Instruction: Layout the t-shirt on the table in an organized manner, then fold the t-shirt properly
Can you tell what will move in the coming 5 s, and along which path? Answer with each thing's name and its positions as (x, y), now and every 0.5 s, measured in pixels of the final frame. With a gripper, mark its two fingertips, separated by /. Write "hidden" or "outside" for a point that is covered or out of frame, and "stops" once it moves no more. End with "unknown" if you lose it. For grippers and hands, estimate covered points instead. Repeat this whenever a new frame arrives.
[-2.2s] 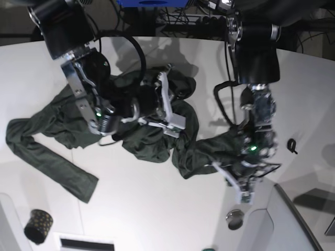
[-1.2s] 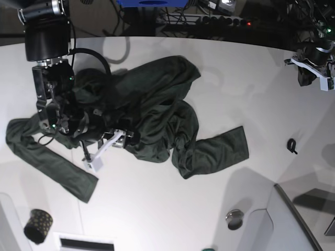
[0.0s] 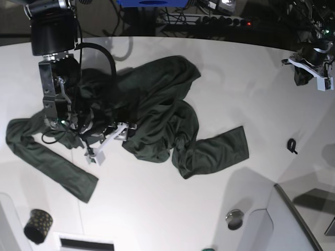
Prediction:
dark green long-sleeved t-shirt: (130, 122) (133, 124) (135, 126) (142, 130) (145, 132) (139, 127) (139, 127) (143, 130) (142, 127) (142, 129) (142, 132)
robot's left gripper: (302, 84)/(300, 84) (301, 81)/(299, 81) (303, 80)/(301, 81) (308, 80)/(306, 80) (293, 89)/(291, 89) (211, 118)/(208, 117) (198, 114)/(196, 113) (215, 115)/(213, 114) (216, 113)/(213, 112) (215, 112)/(212, 111) (219, 136)/(217, 136)
robot's right gripper: (135, 134)/(117, 132) (126, 136)/(125, 136) (169, 180)/(169, 180) (239, 203)/(238, 203) (282, 189)/(257, 204) (92, 137)/(76, 126) (96, 97)/(78, 87) (99, 94)/(82, 83) (101, 85)/(100, 85) (63, 108)/(62, 108) (94, 165)/(93, 165)

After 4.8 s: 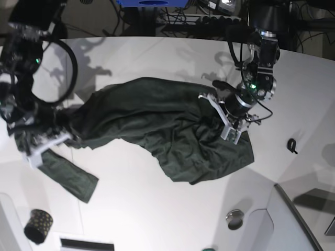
dark green long-sleeved t-shirt: (142, 131) (141, 133) (140, 134) (139, 131) (136, 124) stops
robot's left gripper: (217, 127)/(214, 126) (216, 119)/(214, 118) (217, 114)/(215, 113) (217, 113)/(214, 112) (217, 114)/(215, 113) (213, 114)/(210, 114) (220, 113)/(218, 112) (254, 106)/(252, 106) stops
robot's right gripper: (76, 140)/(75, 139) (97, 182)/(87, 178) (113, 116)/(91, 113) (111, 100)/(99, 100) (95, 73)/(94, 73) (111, 100)/(93, 101) (134, 99)/(116, 100) (142, 108)/(141, 108) (187, 155)/(179, 157) (145, 113)/(123, 113) (128, 105)/(115, 104)

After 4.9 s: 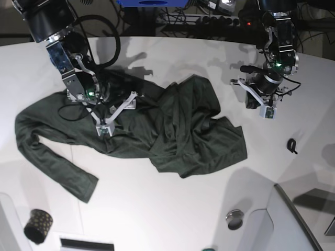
dark green long-sleeved t-shirt: (133, 125) (133, 124) (125, 115) (125, 115) (124, 115) (124, 114) (124, 114) (124, 118) (128, 130) (127, 146) (113, 170)
robot's left gripper: (252, 107)/(250, 107) (252, 107)/(250, 107) (248, 107)/(245, 107) (201, 125)/(199, 124) (207, 153)/(195, 151) (209, 153)/(186, 149) (214, 151)/(191, 147) (215, 147)/(214, 147) (226, 169)/(226, 169) (255, 190)/(254, 190) (249, 247)/(249, 247)
robot's right gripper: (134, 103)/(114, 103) (120, 101)/(120, 101) (106, 103)/(105, 103) (110, 86)/(106, 85) (93, 154)/(72, 152) (98, 146)/(79, 147) (109, 145)/(90, 147) (101, 158)/(100, 158) (100, 178)/(99, 178) (64, 193)/(62, 192) (28, 249)/(26, 249)

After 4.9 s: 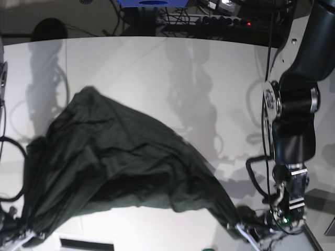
dark green long-sleeved t-shirt: (115, 165) (104, 191) (102, 179) (100, 166) (99, 163) (99, 163) (99, 163) (105, 150) (106, 146) stops
robot's left gripper: (247, 232)/(247, 232) (244, 216)/(243, 216) (247, 177)/(246, 177) (264, 187)/(239, 181) (282, 135)/(254, 132) (290, 124)/(263, 123) (288, 125)/(261, 124) (288, 132)/(262, 131) (288, 130)/(262, 130) (293, 106)/(267, 103) (292, 106)/(266, 104)
robot's right gripper: (33, 236)/(32, 236) (34, 190)/(33, 189) (60, 116)/(59, 116) (62, 106)/(45, 105) (114, 143)/(99, 145) (108, 136)/(95, 138) (110, 138)/(110, 138) (139, 97)/(138, 97) (144, 77)/(131, 86) (159, 127)/(145, 133) (149, 126)/(147, 127)

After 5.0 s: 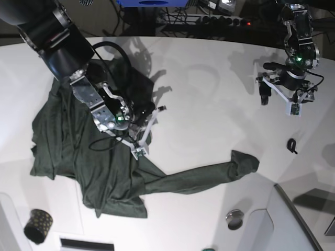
dark green long-sleeved t-shirt: (107, 144) (127, 135) (141, 118) (143, 114) (154, 116) (161, 115) (160, 115) (158, 115) (158, 115) (163, 117) (166, 119)
robot's left gripper: (292, 106)/(266, 104) (293, 108)/(268, 106) (288, 127)/(261, 126) (176, 140)/(150, 128) (216, 152)/(191, 145) (231, 152)/(206, 145) (232, 152)/(207, 145) (240, 153)/(216, 146) (253, 155)/(228, 151) (217, 153)/(193, 146) (238, 152)/(214, 147)
robot's right gripper: (149, 126)/(147, 127) (209, 115)/(209, 116) (206, 93)/(191, 108) (63, 131)/(49, 129) (60, 160)/(45, 158) (79, 165)/(64, 166) (65, 167)/(64, 167) (28, 96)/(27, 96) (24, 118)/(9, 113) (48, 150)/(35, 149) (10, 127)/(9, 127)

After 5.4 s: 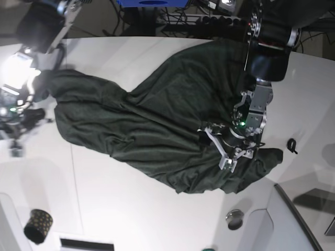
dark green long-sleeved t-shirt: (166, 118) (169, 118) (169, 118) (169, 118) (167, 119) (162, 123) (150, 134) (138, 145) (127, 156) (120, 156) (126, 131)
robot's left gripper: (232, 157)/(207, 150) (273, 122)/(247, 116) (278, 82)/(255, 81) (269, 70)/(247, 71) (262, 70)/(242, 74) (224, 94)/(223, 94) (264, 121)/(263, 120) (236, 158)/(235, 158) outside (242, 132)/(241, 131) (255, 111)/(254, 111)
robot's right gripper: (27, 137)/(20, 136) (66, 123)/(41, 125) (72, 117)/(49, 115) (66, 113)/(66, 113) (66, 113)/(65, 113) (56, 108)/(55, 108) (23, 109)/(22, 109) (38, 159)/(37, 159) outside (27, 120)/(26, 121) (39, 97)/(38, 97)

